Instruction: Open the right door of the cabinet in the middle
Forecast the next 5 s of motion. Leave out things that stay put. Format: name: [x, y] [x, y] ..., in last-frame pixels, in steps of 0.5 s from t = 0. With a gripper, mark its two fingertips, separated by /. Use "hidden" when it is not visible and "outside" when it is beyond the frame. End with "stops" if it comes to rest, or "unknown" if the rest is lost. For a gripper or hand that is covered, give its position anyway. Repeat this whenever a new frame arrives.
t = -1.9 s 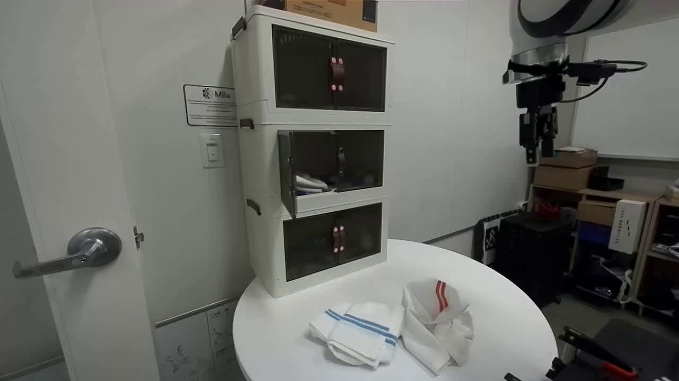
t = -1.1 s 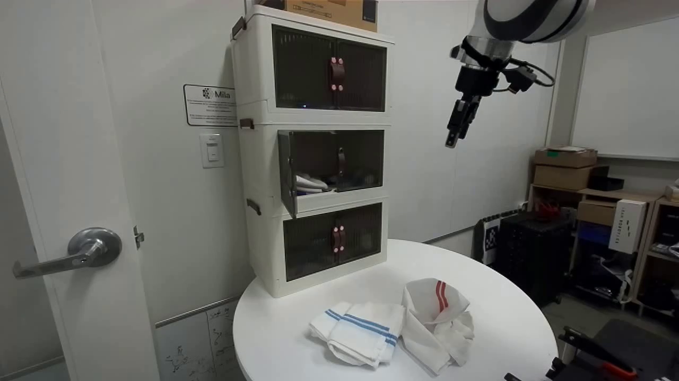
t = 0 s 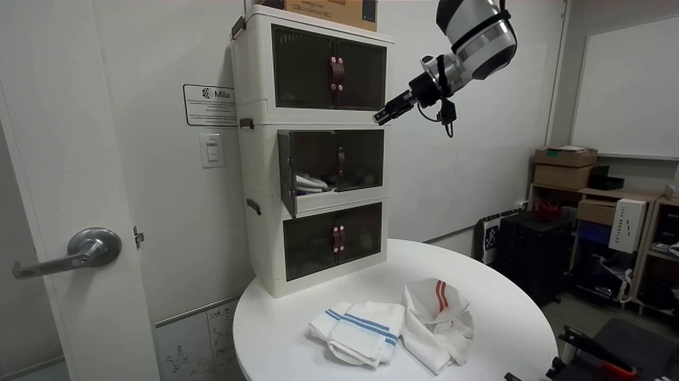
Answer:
gripper: [379, 124]/[374, 122] [376, 127]/[375, 123] [364, 134]/[366, 131] [361, 153]/[364, 153] [365, 153]/[365, 155] [363, 160]/[358, 162] [356, 161]/[350, 163] [346, 160]/[340, 162] [341, 161]/[335, 164] [347, 161]/[342, 163] [345, 164]/[340, 166]

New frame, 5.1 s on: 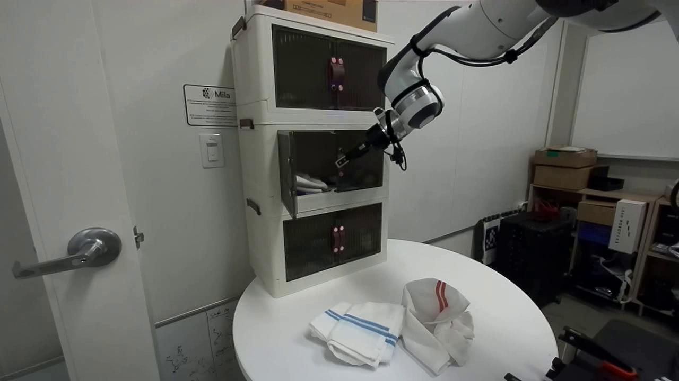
gripper: [342, 165]/[338, 167] [341, 166]/[339, 167] [341, 166]/[341, 166] [345, 168]/[345, 168] [354, 169]/[353, 169] [357, 162]/[353, 162] [353, 127]/[342, 126] [357, 114]/[343, 109] [382, 121]/[369, 119] [376, 112]/[366, 106] [383, 116]/[371, 111]

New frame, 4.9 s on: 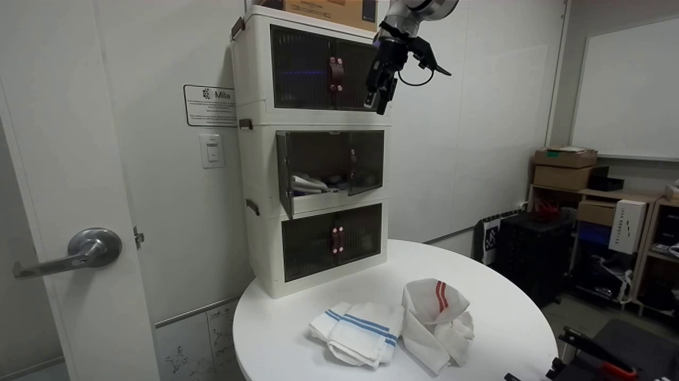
gripper: [380, 115]/[369, 109] [392, 130]/[371, 130] [385, 136]/[357, 137] [385, 131]/[356, 135] [381, 135]/[352, 138] [382, 136]/[354, 139] [368, 136]/[339, 133] [362, 130]/[332, 125] [361, 144]/[333, 139] [373, 145]/[346, 143] [385, 142]/[358, 143]

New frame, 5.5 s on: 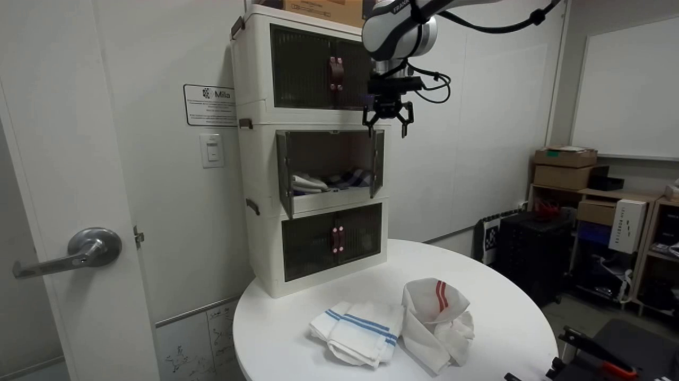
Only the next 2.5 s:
smoky translucent cabinet door with brown handle: [378, 163] [392, 162] [405, 161] stops
gripper: [402, 137]/[374, 139] [428, 148]/[400, 151] [444, 141]/[419, 147] [452, 128]/[431, 134] [456, 111]/[433, 114] [440, 119]/[417, 121]

